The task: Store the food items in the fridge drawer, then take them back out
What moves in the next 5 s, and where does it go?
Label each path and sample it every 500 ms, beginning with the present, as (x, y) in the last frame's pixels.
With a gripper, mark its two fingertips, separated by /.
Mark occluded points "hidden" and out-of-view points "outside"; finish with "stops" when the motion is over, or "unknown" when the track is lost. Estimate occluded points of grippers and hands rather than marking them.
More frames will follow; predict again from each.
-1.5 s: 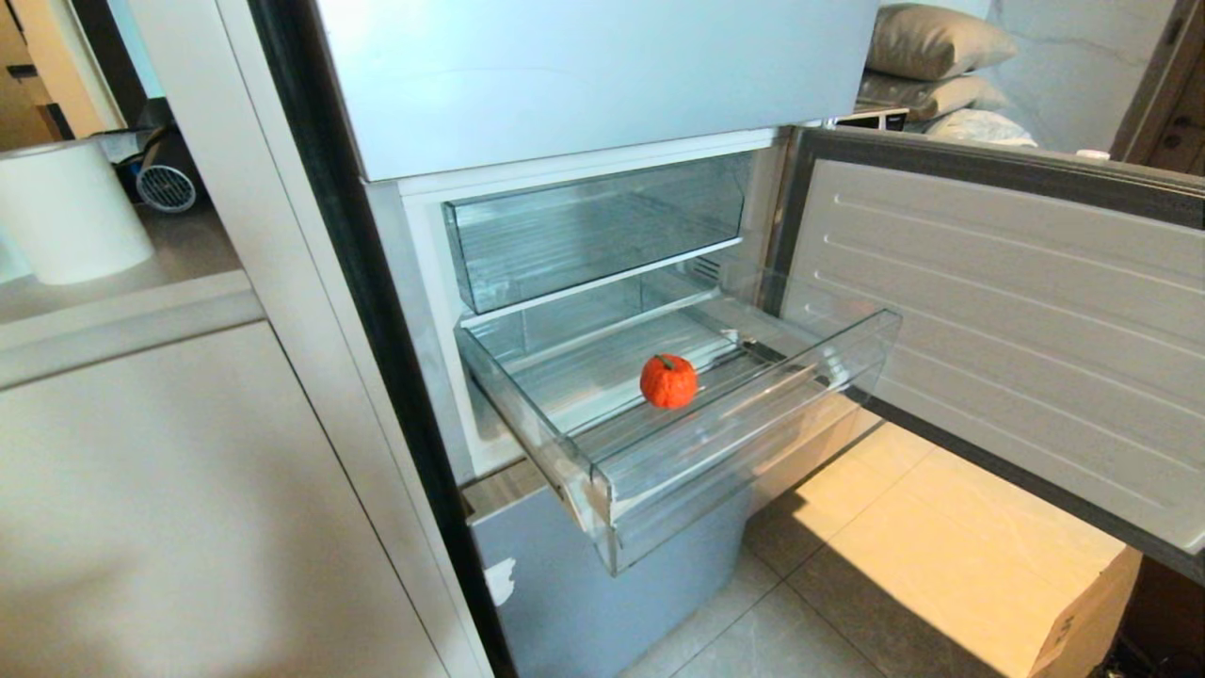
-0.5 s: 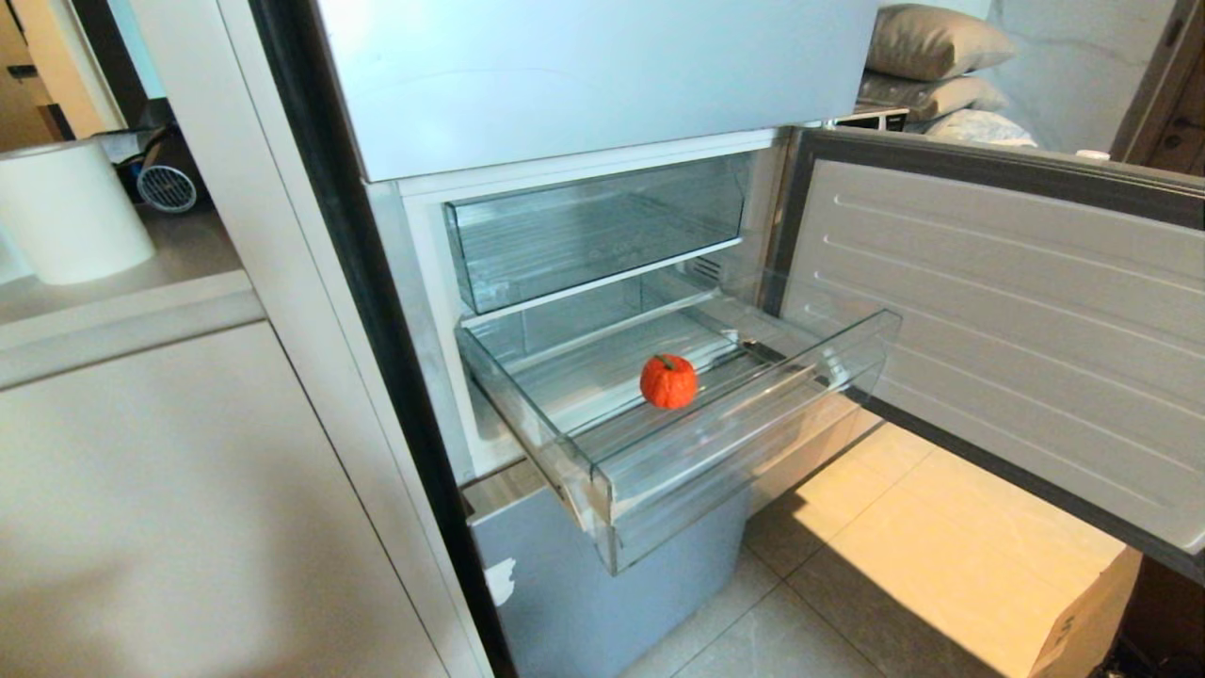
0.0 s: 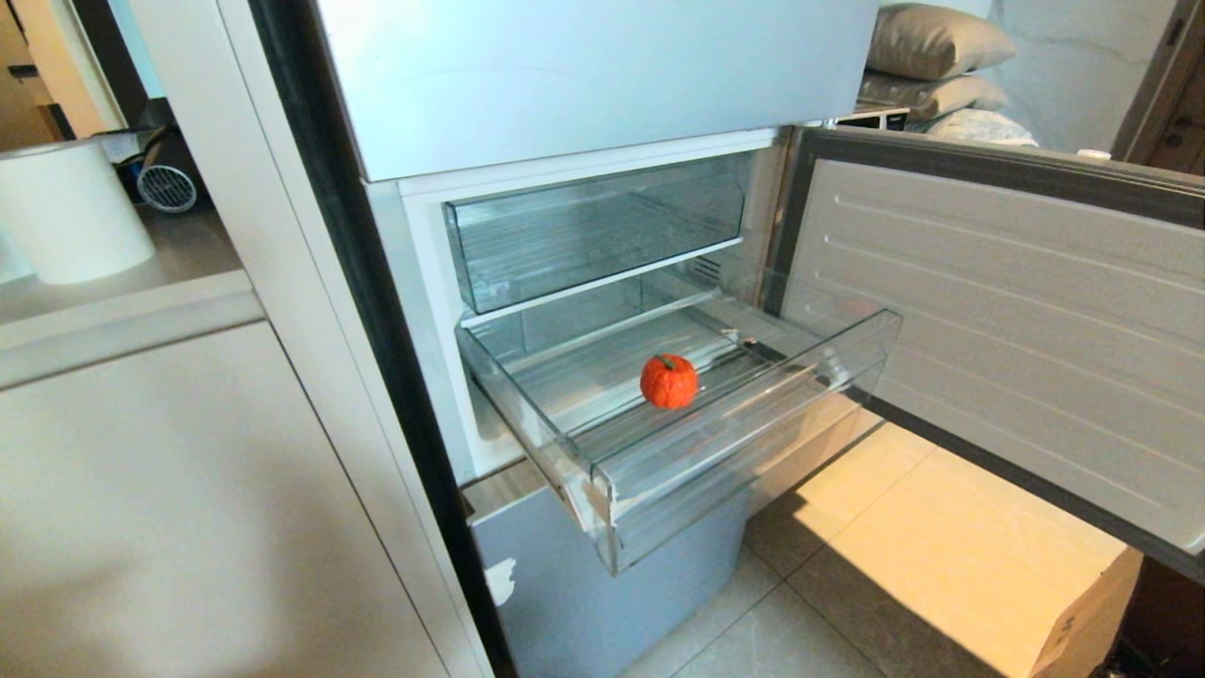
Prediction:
red round fruit: hidden hidden hidden hidden hidden hidden hidden hidden hidden (1066, 306) (862, 282)
robot's right gripper: outside outside outside outside outside outside outside outside outside (1037, 285)/(1084, 299) (791, 261)/(837, 272)

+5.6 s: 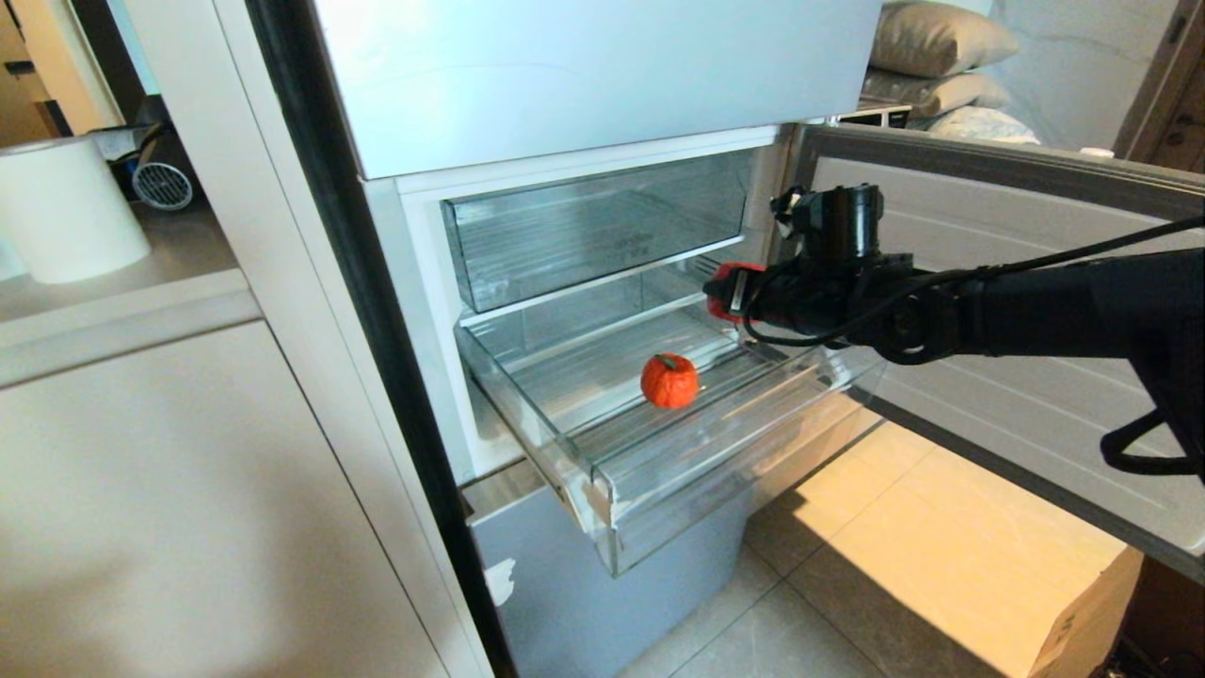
small orange fruit: (668, 380) (665, 382) (661, 384) (661, 384) (661, 384) (644, 371) (616, 350) (587, 328) (572, 316) stops
red round fruit: (736, 294) (761, 337) (785, 380) (789, 373) (793, 366) (773, 352) (736, 332) (700, 313) (680, 301) (672, 296) (672, 296)
clear plastic fridge drawer: (672, 401) (672, 401) (672, 401) (672, 401) (672, 401) (658, 389) (633, 369) (609, 349) (598, 337) stops
robot's right gripper: (701, 282)/(747, 291) (681, 294)/(737, 304) (691, 279)/(751, 292) (796, 310)/(798, 311) (843, 435)/(845, 435) (790, 470)/(792, 470) (705, 447)/(707, 448) (649, 369)/(650, 369) (642, 396)/(643, 396) (716, 428)/(718, 427) (945, 463)/(947, 463)

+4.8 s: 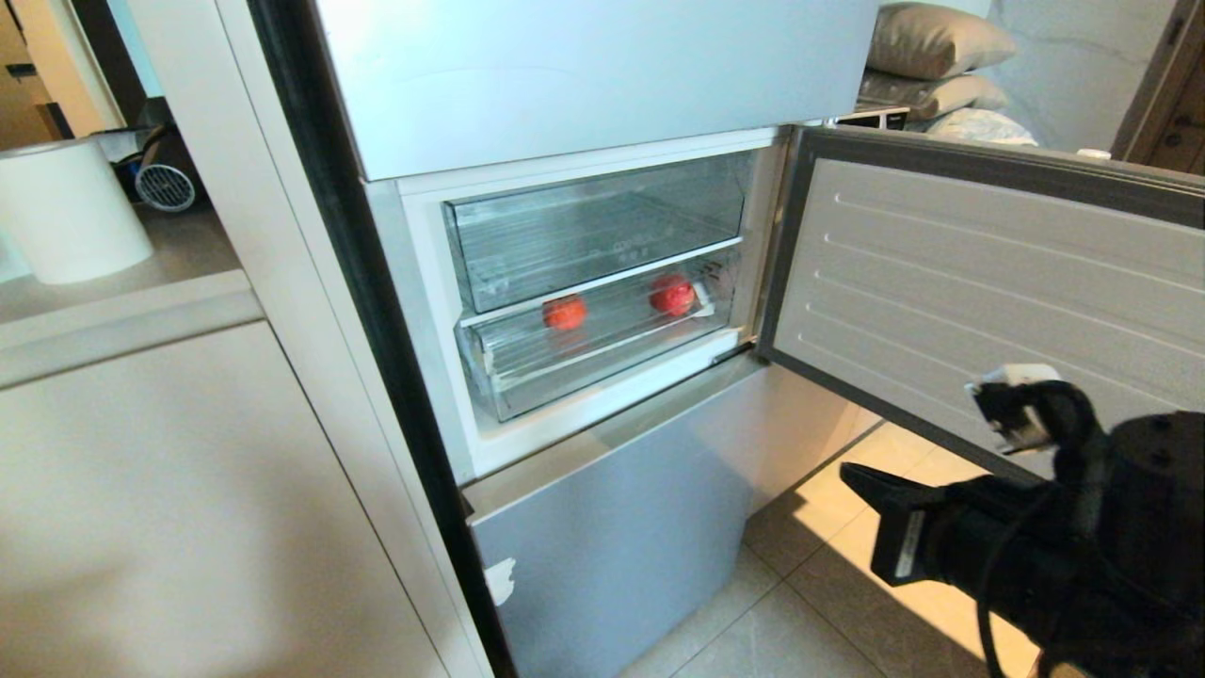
silver fridge door: (1002, 322) (1002, 322) (1002, 322) (1002, 322) (1002, 322) (1002, 322) (1002, 322) (1002, 327) (1001, 341) (997, 357) (991, 369)
robot's right gripper: (839, 465)/(841, 465) (1203, 464)/outside outside outside outside outside outside outside outside outside outside

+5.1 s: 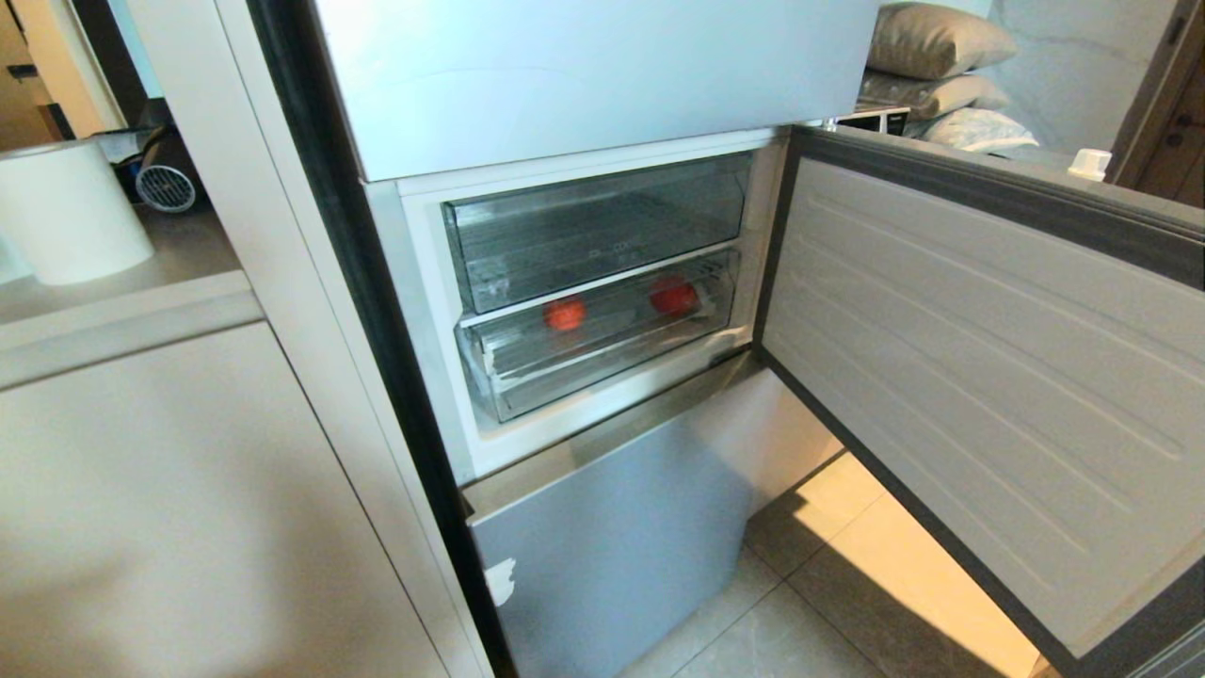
silver fridge door: (990, 371) (971, 387) (869, 397) (659, 355) (614, 316) stops
robot's right gripper: outside (1116, 393)/(1117, 395) (897, 354)/(898, 355) (688, 296)/(689, 297) (690, 333)/(692, 334) (962, 418)/(965, 418) outside outside stops

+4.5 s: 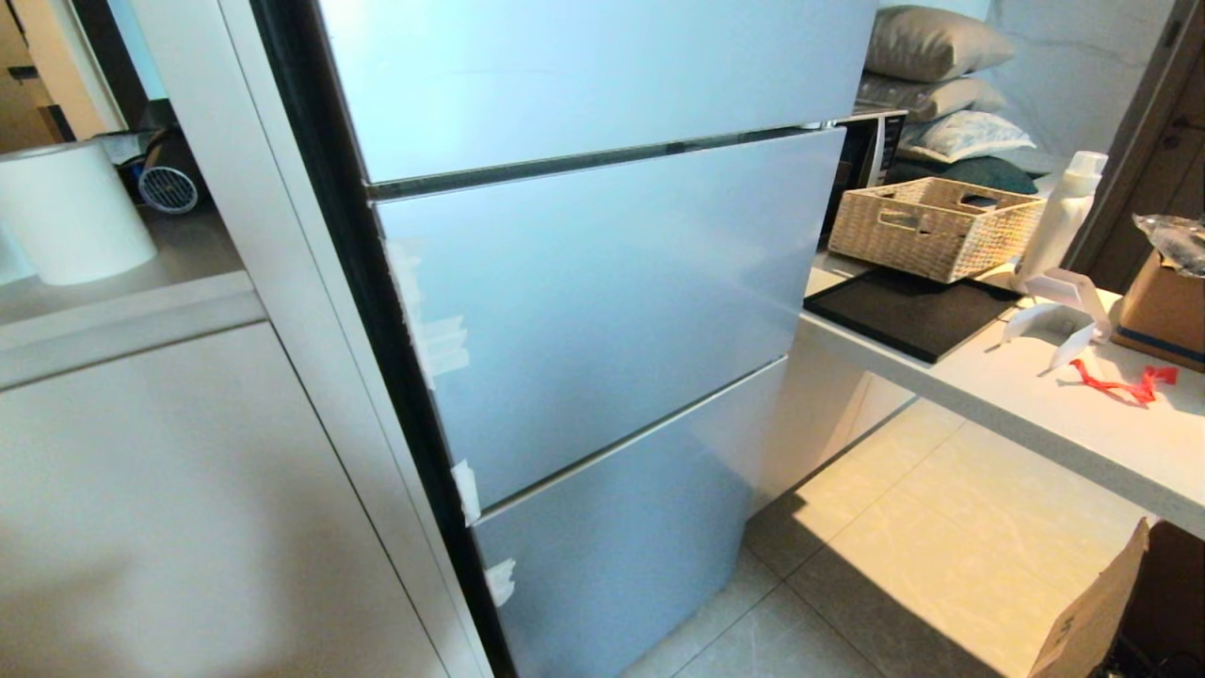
silver fridge door: (614, 316) (614, 316) (614, 316) (614, 316) (614, 316) (614, 316) (614, 316) (614, 317) (621, 325) (633, 337) (702, 365)
robot's left gripper: outside outside (43, 488)/(44, 486) (301, 332)/(302, 329) (320, 288)/(321, 285) (350, 281)/(351, 279) (365, 284)/(366, 281) (388, 287)/(389, 285) (407, 301)/(408, 299) (434, 333)/(435, 330) (418, 409)/(419, 407)

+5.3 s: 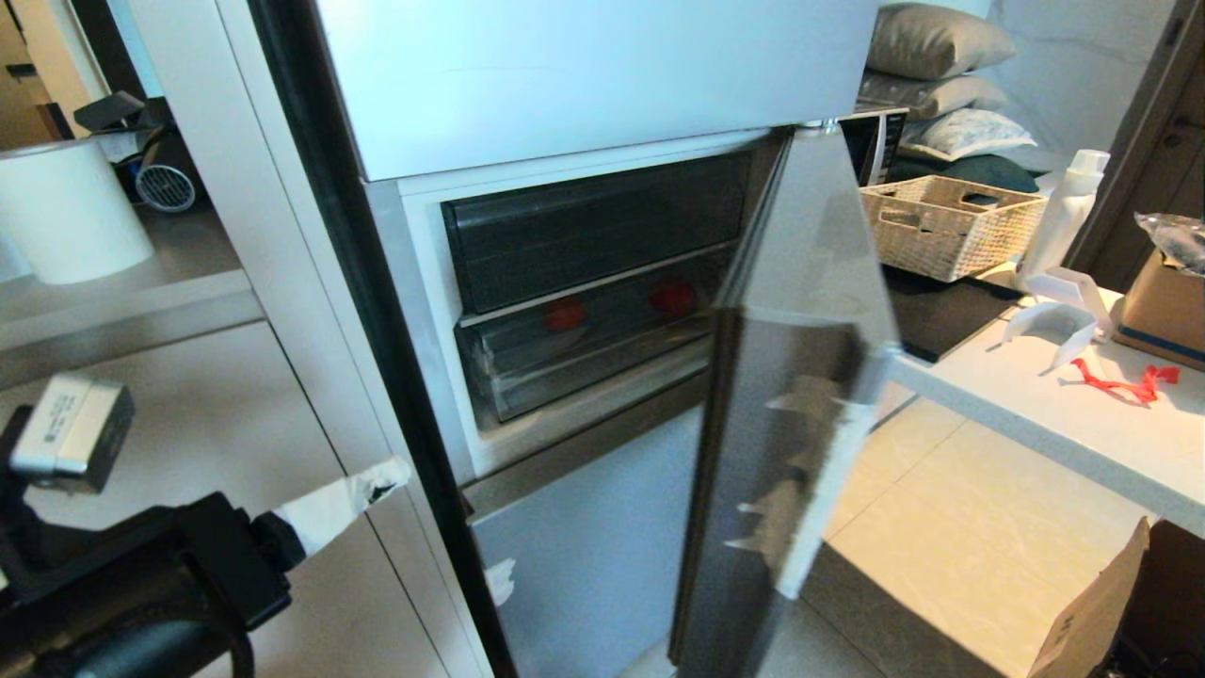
small orange fruit: (565, 311) (565, 311) (565, 311) (565, 311) (565, 311) (573, 311) (582, 311) (638, 313) (795, 322) (918, 343) (944, 349)
red round fruit: (672, 296) (672, 296) (672, 296) (672, 296) (672, 296) (681, 296) (689, 297) (751, 304) (924, 329) (1076, 367) (1109, 378)
clear plastic fridge drawer: (593, 331) (593, 331) (593, 331) (593, 331) (593, 331) (603, 331) (613, 330) (677, 333) (855, 348) (998, 376) (1025, 385)
silver fridge door: (793, 394) (968, 389) (1000, 350) (1001, 341) (1002, 331) (1013, 336) (1024, 340) (1067, 348) (1164, 381) (1198, 478) hidden
robot's left gripper: (379, 443)/(381, 442) (349, 449)/(352, 448) (39, 503)/(44, 501) outside outside outside outside outside stops

